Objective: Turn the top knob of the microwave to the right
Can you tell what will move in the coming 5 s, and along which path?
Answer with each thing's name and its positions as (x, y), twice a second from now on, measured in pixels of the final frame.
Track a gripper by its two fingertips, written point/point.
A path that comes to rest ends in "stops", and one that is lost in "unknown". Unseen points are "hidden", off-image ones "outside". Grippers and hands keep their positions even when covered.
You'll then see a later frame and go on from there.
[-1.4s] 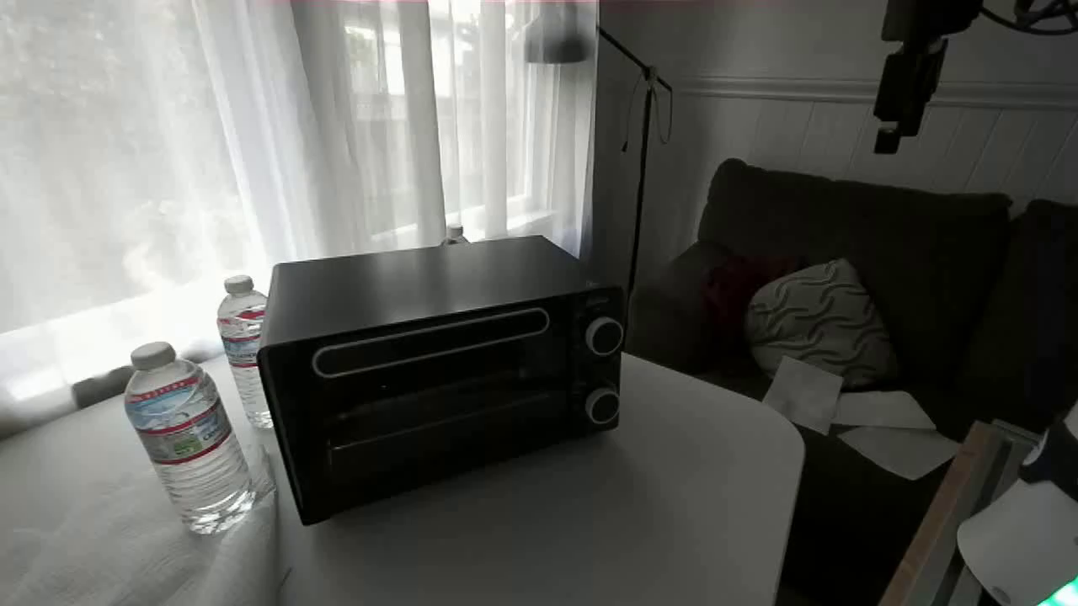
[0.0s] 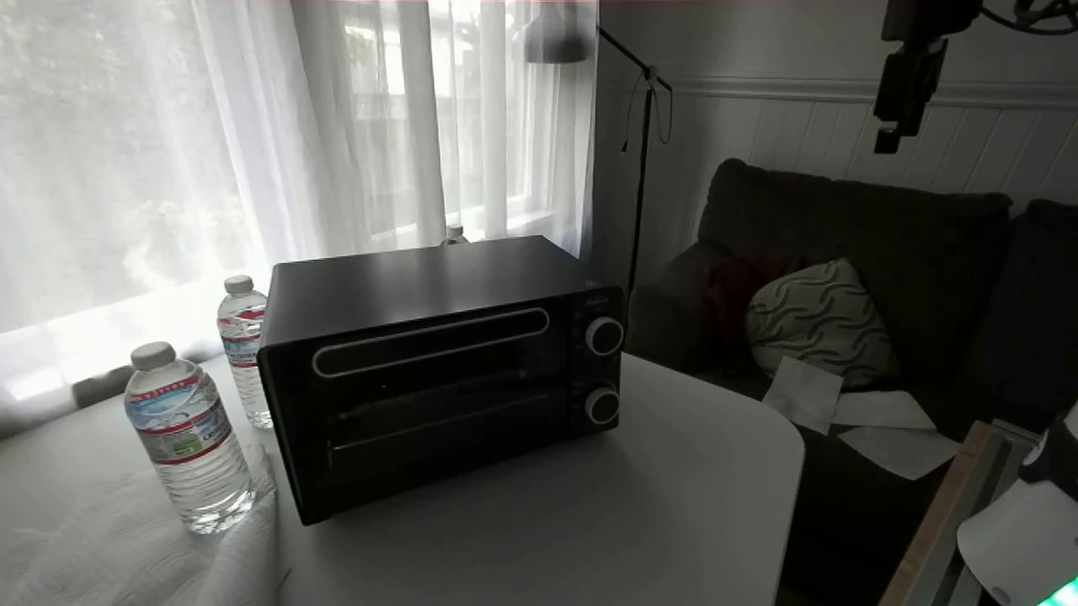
gripper: (906, 135)/(885, 152) (904, 135)/(884, 152) (929, 128)/(918, 148) (985, 141)/(980, 160) (945, 138)/(923, 146) (870, 174)/(812, 187) (839, 233)/(772, 253) (825, 237)/(758, 255) (749, 269)/(677, 280) (704, 306)/(633, 315) (682, 325)/(613, 331)

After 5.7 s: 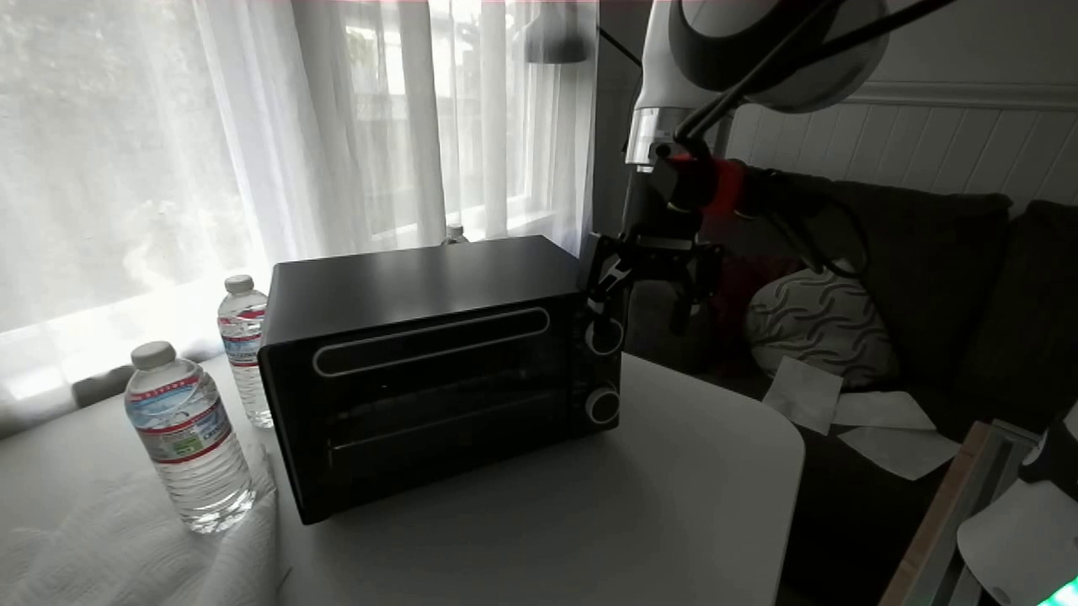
gripper: (673, 334)/(603, 334) (658, 326)/(589, 324) (657, 335)/(589, 334) (657, 327)/(591, 330) (669, 313)/(604, 319) (677, 313)/(612, 318) (679, 320)/(615, 326) (685, 329)/(621, 336) (688, 329)/(624, 338) (699, 310)/(638, 324) (735, 248)/(673, 265)

